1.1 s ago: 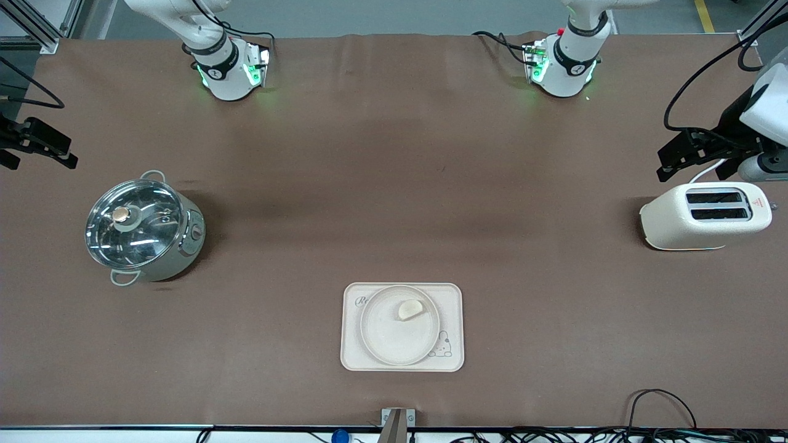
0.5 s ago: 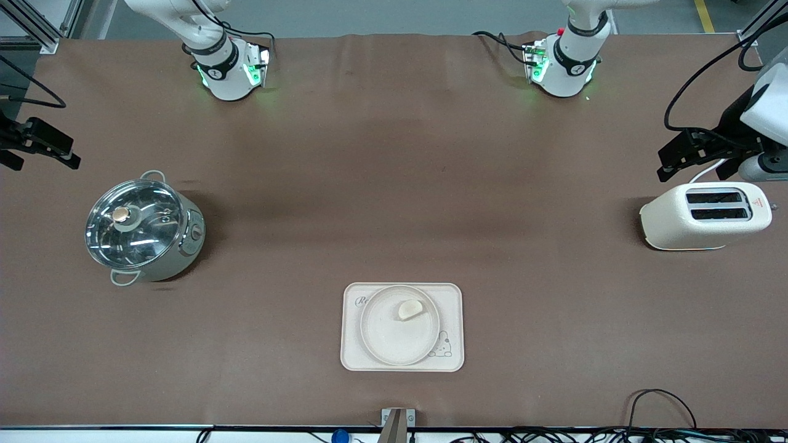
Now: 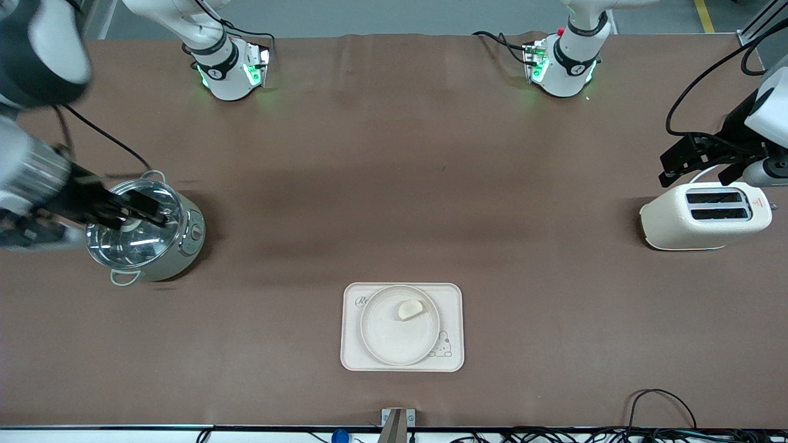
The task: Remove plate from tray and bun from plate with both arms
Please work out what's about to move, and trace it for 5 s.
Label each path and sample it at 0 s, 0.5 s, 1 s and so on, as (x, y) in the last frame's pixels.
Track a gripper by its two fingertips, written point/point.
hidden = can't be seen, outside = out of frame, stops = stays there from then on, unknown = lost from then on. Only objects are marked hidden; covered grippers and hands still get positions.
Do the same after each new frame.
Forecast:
round cream plate: (399, 325) (399, 325) (399, 325) (399, 323) (401, 316) (409, 255) (404, 234) stops
small pale bun: (410, 309) (410, 309) (410, 309) (410, 308) (411, 302) (419, 243) (411, 220) hidden hidden hidden hidden
robot's left gripper: (664, 182)/(719, 181) (666, 182)/(721, 181) (666, 182)/(721, 181) (666, 182)/(721, 181) (666, 182)/(721, 181) (661, 178)/(716, 176) (640, 164)/(692, 163) (504, 212)/(547, 208) (406, 238)/(440, 232) (389, 235)/(420, 228) (397, 225)/(425, 220)
robot's right gripper: (122, 226)/(163, 223) (282, 275)/(312, 279) (351, 298)/(379, 303) (361, 316)/(369, 318) (363, 314)/(364, 314) (371, 255)/(372, 254) (363, 233)/(375, 232) (248, 229)/(280, 228) (68, 197)/(111, 196) (36, 179)/(81, 179) (38, 178)/(84, 178)

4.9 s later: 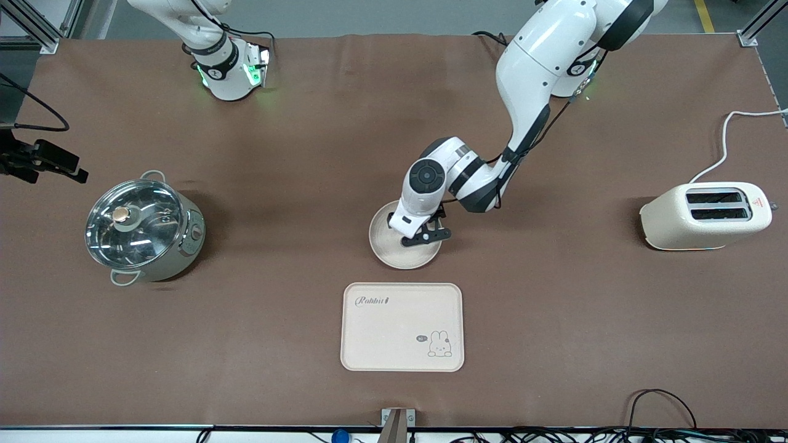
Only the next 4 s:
robot's left gripper: (397, 226)/(426, 220) (403, 223)/(413, 221) (437, 233)/(441, 233) (523, 252)/(525, 252) (522, 256)/(530, 255) (524, 263)/(555, 262) (589, 225)/(635, 223) (656, 165)/(712, 163) (667, 166)/(722, 167)

